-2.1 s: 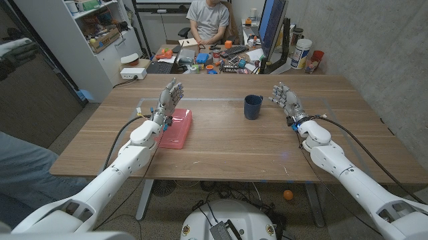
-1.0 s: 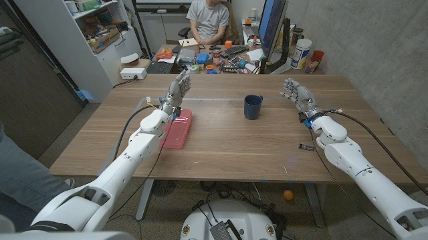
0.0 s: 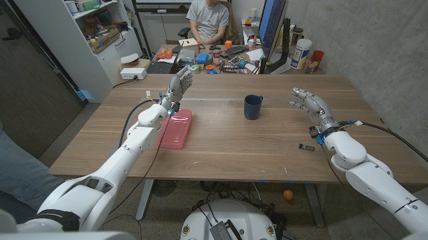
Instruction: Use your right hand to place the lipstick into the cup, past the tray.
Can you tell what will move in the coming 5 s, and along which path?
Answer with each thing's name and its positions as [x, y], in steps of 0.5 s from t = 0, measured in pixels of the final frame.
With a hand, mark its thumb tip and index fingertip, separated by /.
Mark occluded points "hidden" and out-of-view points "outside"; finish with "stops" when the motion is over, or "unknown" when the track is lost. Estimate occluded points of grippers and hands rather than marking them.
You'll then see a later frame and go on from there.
right robot hand: [290, 102]/[293, 89] [294, 110]/[294, 98] [292, 113]/[295, 106] [292, 122]/[297, 113] [293, 130]/[298, 119] [294, 138]/[299, 124] [295, 143]/[299, 129] [296, 146]/[300, 132] [298, 149]/[300, 136] [302, 149]/[303, 139] [306, 149]/[304, 144]

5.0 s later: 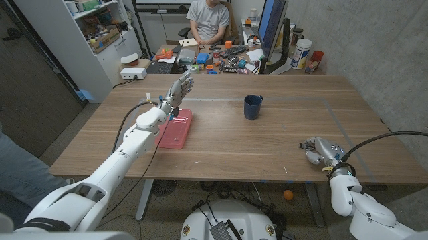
black lipstick: [307, 147] [307, 146] [305, 145] [304, 141] [303, 133] [299, 124] [291, 114] [283, 108] [278, 102] [273, 96] [266, 93]
right robot hand: [306, 149]/[304, 144] [307, 147]/[304, 143] [305, 146]/[303, 142] [304, 143]/[302, 139] [303, 135]/[302, 131] [299, 126]/[297, 121] [291, 117]/[289, 112] [284, 111]/[282, 105] [278, 105]/[277, 99] [273, 99]/[272, 93] [267, 96]/[265, 90]

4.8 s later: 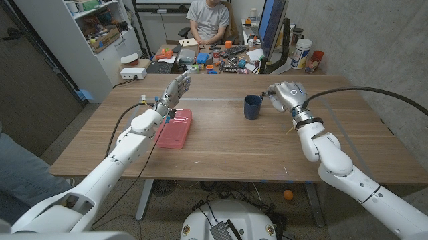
black lipstick: [269, 93] [261, 93] [257, 94] [252, 95] [253, 96] [257, 97] hidden hidden hidden hidden hidden
left robot hand: [189, 79]/[188, 71] [187, 78]/[187, 71] [186, 78]/[184, 72] [185, 78]/[182, 72] [182, 77]/[178, 71] [181, 77]/[177, 71] [184, 76]/[180, 70] [186, 76]/[182, 70] [186, 76]/[182, 69] stops
right robot hand: [270, 96]/[268, 91] [263, 96]/[261, 90] [258, 96]/[256, 90] [254, 96]/[251, 91] [256, 97]/[253, 92] [261, 98]/[257, 92] [258, 97]/[253, 90] [256, 96]/[251, 88] [257, 91]/[252, 84] [259, 80]/[255, 74] [261, 69]/[259, 63]

